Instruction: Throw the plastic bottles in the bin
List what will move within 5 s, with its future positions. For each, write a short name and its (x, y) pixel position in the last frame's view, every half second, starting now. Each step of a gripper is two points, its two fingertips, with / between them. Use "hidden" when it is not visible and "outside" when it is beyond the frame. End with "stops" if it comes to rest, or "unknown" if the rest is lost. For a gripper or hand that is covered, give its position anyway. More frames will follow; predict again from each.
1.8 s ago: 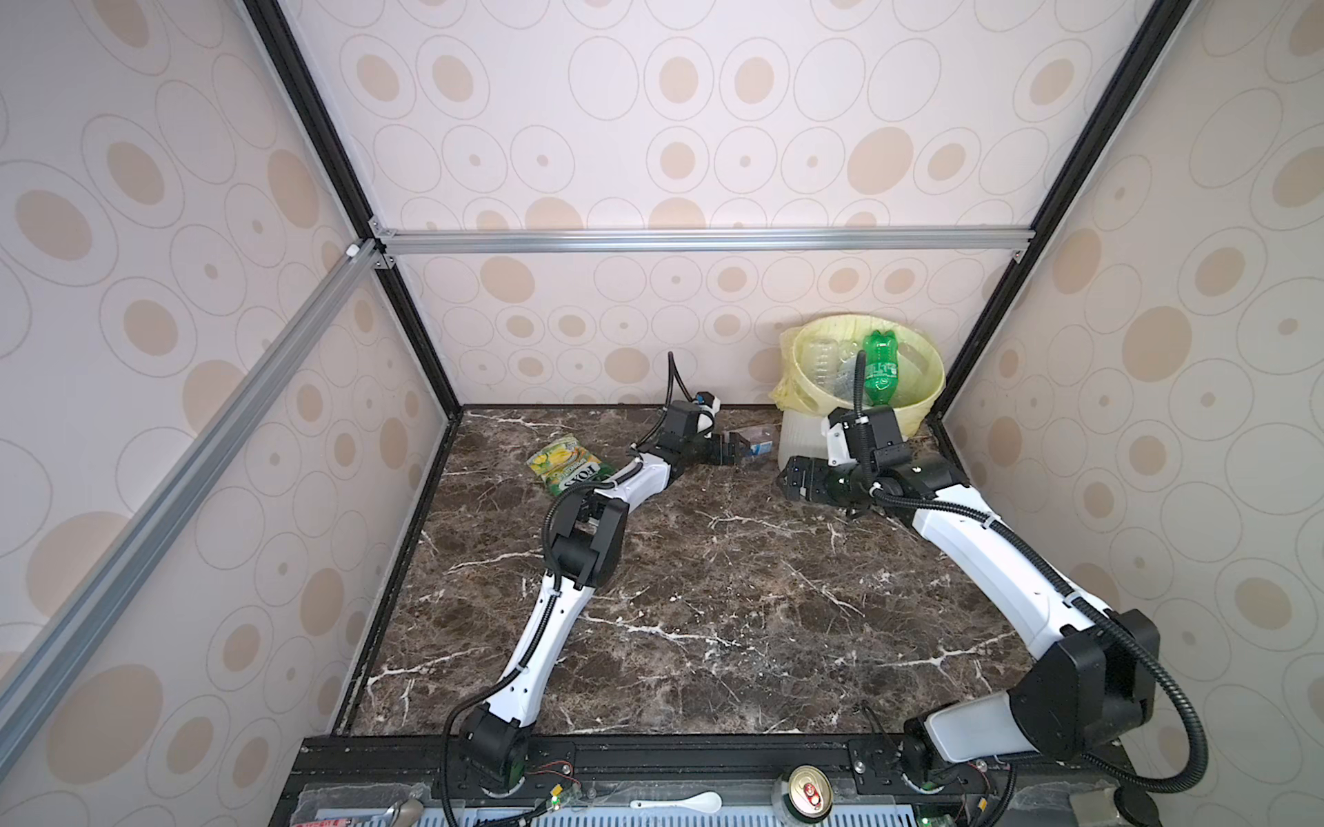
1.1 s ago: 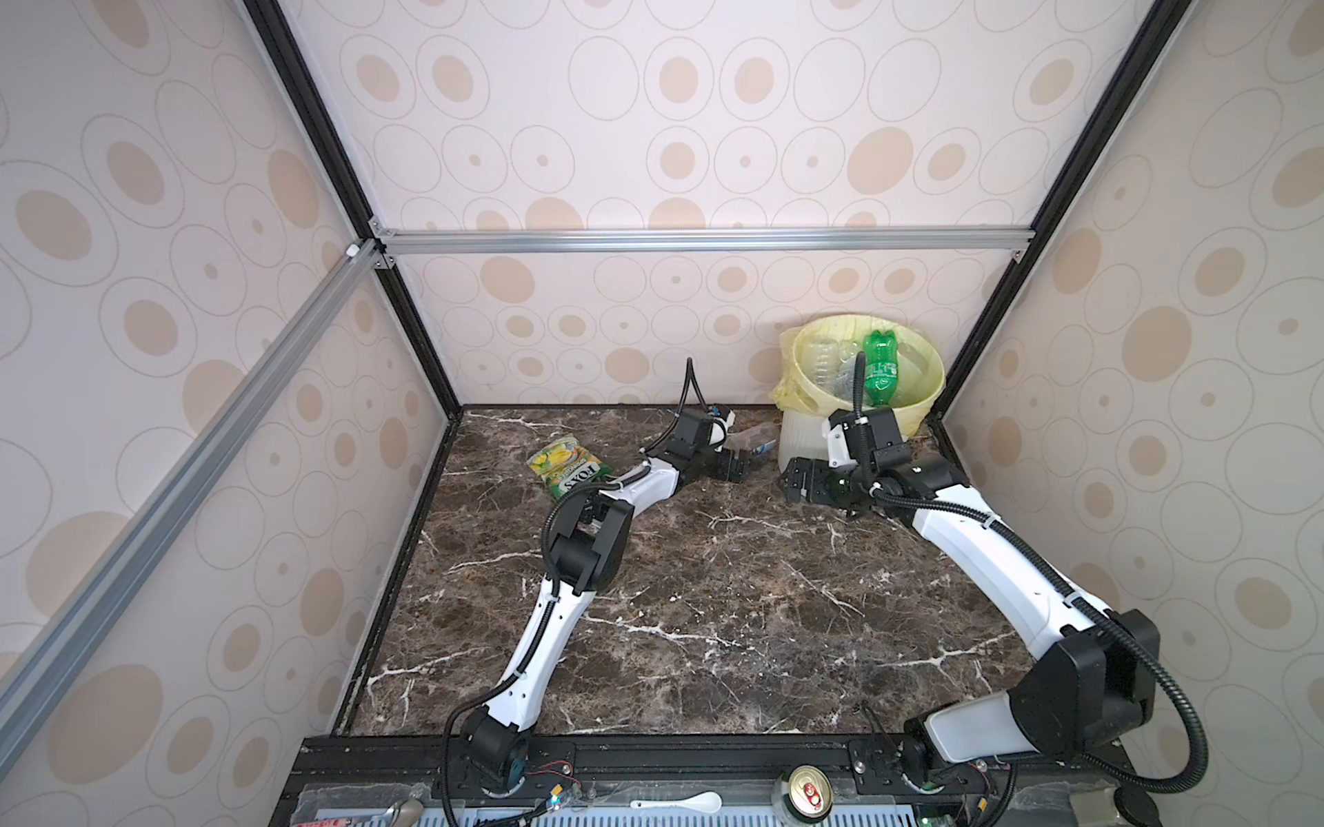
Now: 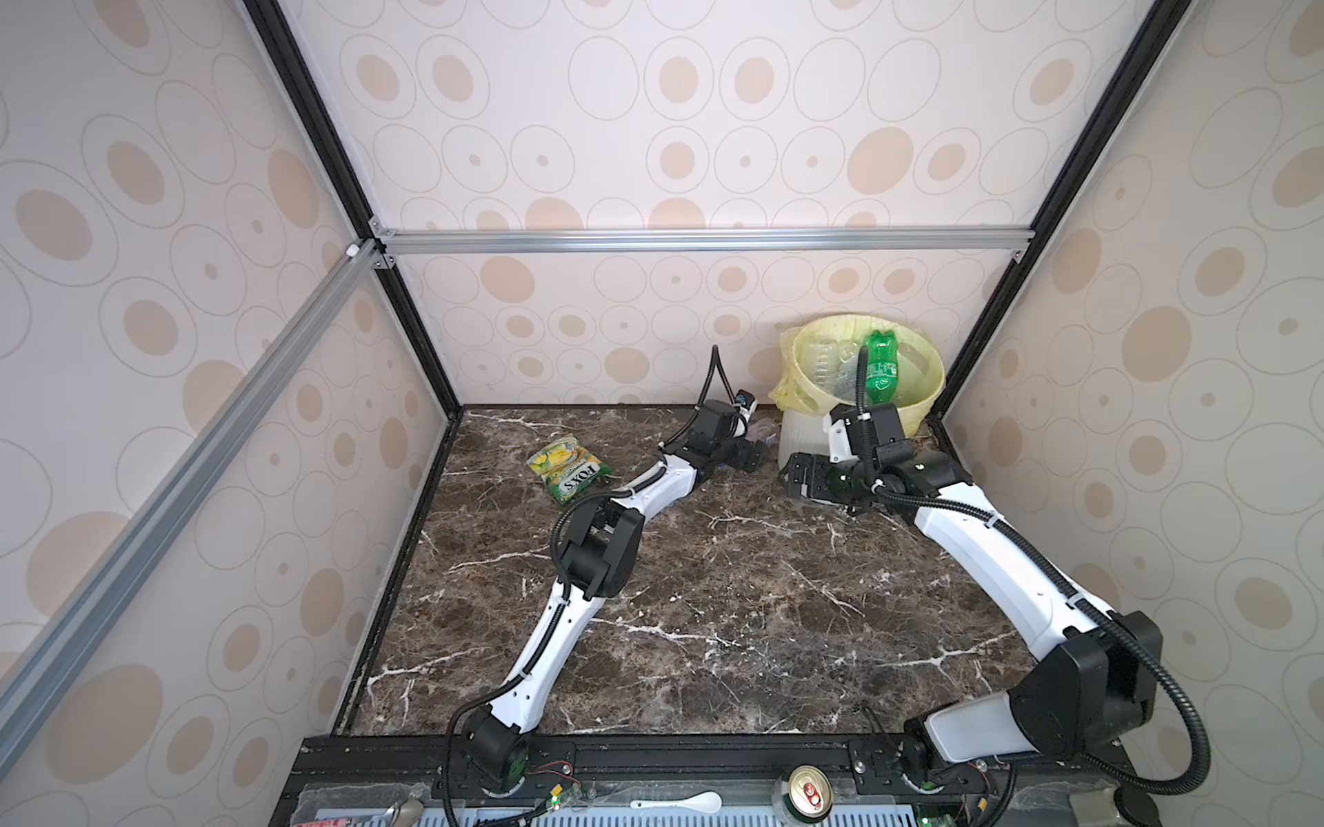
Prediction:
clear bottle with blue label and cap: (757, 447) (757, 448) (755, 451) (737, 454) (721, 464) (712, 473) (710, 486) (720, 489) (722, 493) (728, 498) (743, 507)
left gripper: (770, 442)/(761, 465) (763, 449)/(755, 469) (753, 457)/(747, 473) (731, 460)/(734, 476) (707, 475)/(714, 490) (695, 486)/(703, 502) (697, 500)/(705, 515) (707, 504)/(714, 518) (711, 504)/(719, 525) (722, 504)/(724, 533) (730, 492)/(724, 527)
right gripper: (792, 457)/(784, 482) (792, 456)/(784, 482) (792, 457)/(783, 483) (792, 464)/(781, 489) (792, 473)/(780, 498) (768, 463)/(755, 492) (737, 455)/(728, 484) (737, 458)/(732, 487) (735, 462)/(731, 486) (734, 469)/(732, 490) (747, 476)/(749, 496)

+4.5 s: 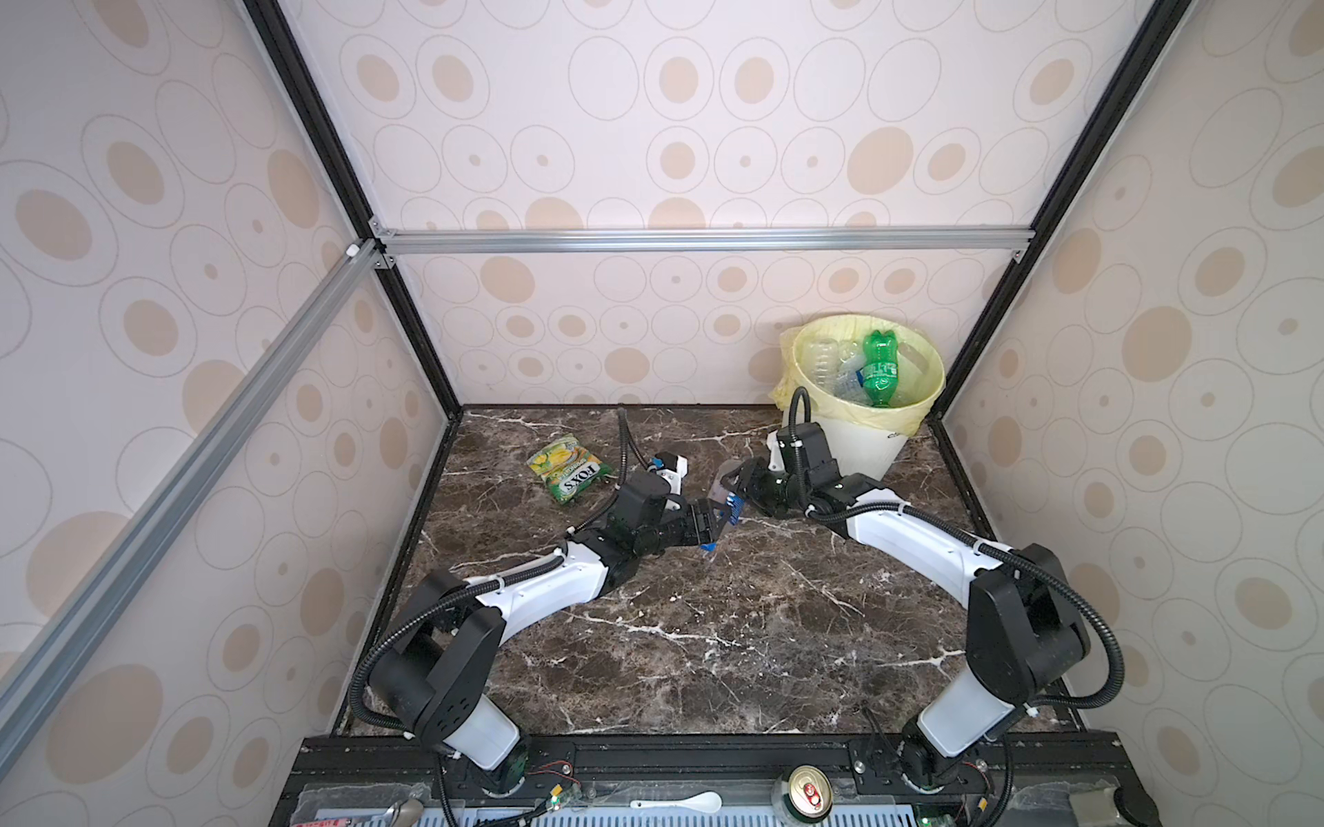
clear bottle with blue label and cap: (728, 498) (743, 507) (813, 439) (883, 370) (924, 313) (883, 327) (865, 343) stops
left gripper: (722, 504)/(724, 533) (730, 492)/(724, 527) (776, 438)/(780, 458) (821, 396)/(836, 404) (838, 397)/(856, 405) (828, 412)/(847, 422) (821, 420)/(839, 429) (813, 426)/(832, 434) (703, 437)/(714, 456) (582, 462)/(604, 479) (454, 525)/(536, 504)
right gripper: (734, 469)/(732, 490) (747, 476)/(749, 496) (817, 407)/(821, 432) (885, 337)/(889, 369) (922, 288)/(916, 330) (871, 308)/(866, 343) (866, 308)/(859, 344) (873, 310)/(865, 347) (865, 392)/(859, 428) (858, 468)/(854, 503) (856, 518)/(852, 549)

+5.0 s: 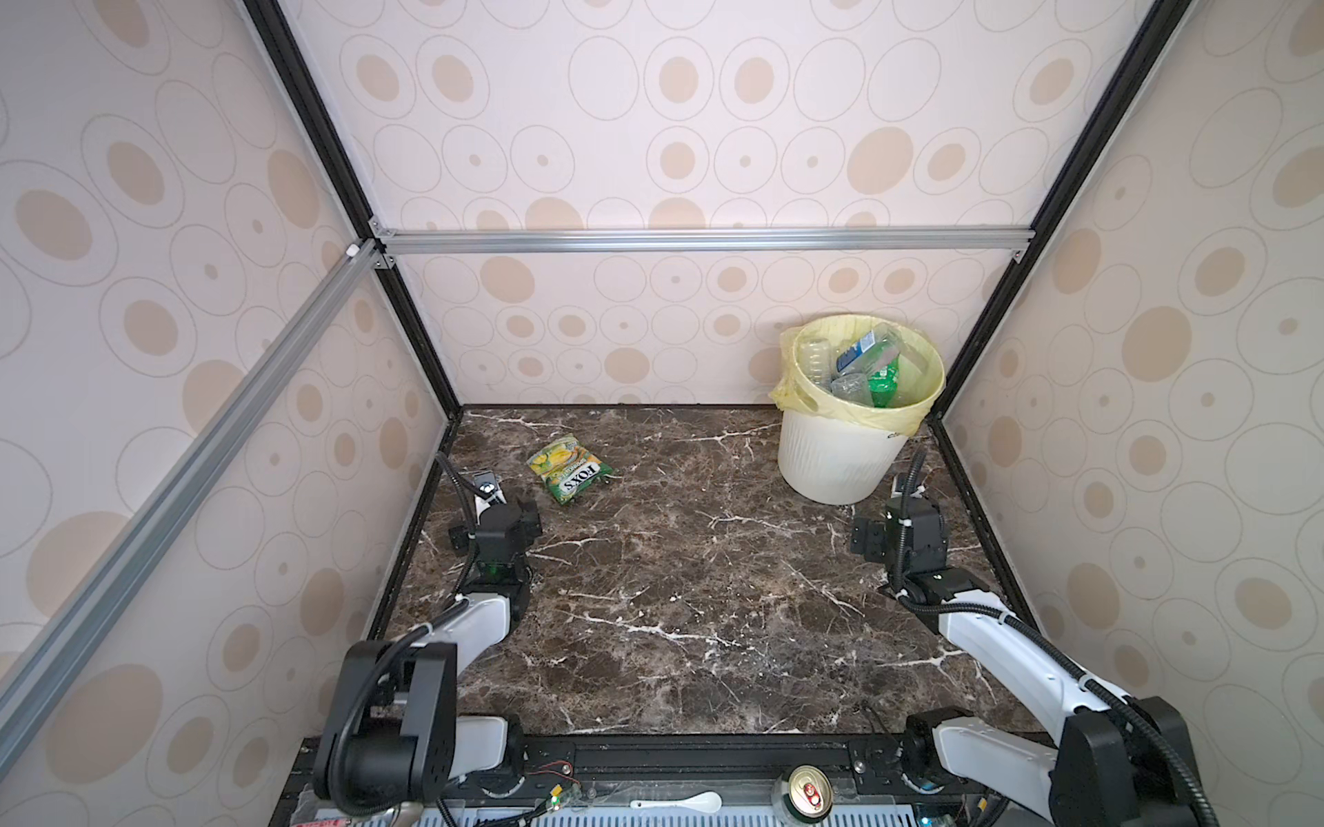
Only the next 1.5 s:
left gripper: (455, 525)/(536, 504) (472, 538)/(545, 523) (481, 536)/(552, 524) (482, 533)/(554, 521)
right gripper: (856, 519)/(852, 550) (852, 531)/(911, 539) (846, 530)/(927, 533) (843, 530)/(922, 534)

